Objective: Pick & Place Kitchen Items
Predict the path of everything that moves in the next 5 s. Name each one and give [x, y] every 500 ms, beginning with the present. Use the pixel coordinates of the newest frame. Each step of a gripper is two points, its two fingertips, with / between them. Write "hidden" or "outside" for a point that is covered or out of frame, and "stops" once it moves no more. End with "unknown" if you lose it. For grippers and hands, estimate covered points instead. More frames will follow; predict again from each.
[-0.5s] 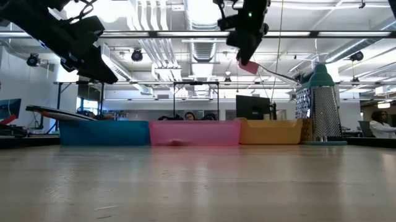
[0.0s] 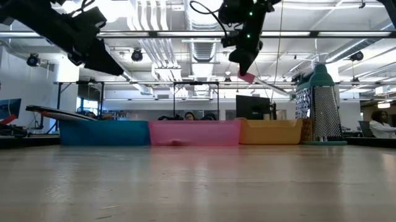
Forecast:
pink spatula with metal handle: [261, 83] hidden hidden hidden [265, 128] hidden hidden hidden hidden hidden hidden
robot's left gripper: [120, 73]/[123, 72] [129, 56]/[132, 56] stops
robot's right gripper: [243, 75]/[243, 75] [248, 95]/[248, 95] [248, 110]/[248, 110] [247, 132]/[247, 132] [245, 119]/[246, 119] [239, 103]/[243, 101] [243, 53]/[245, 57] [279, 20]/[277, 26] [297, 42]/[293, 48] [307, 93]/[302, 96] [307, 94]/[303, 97]

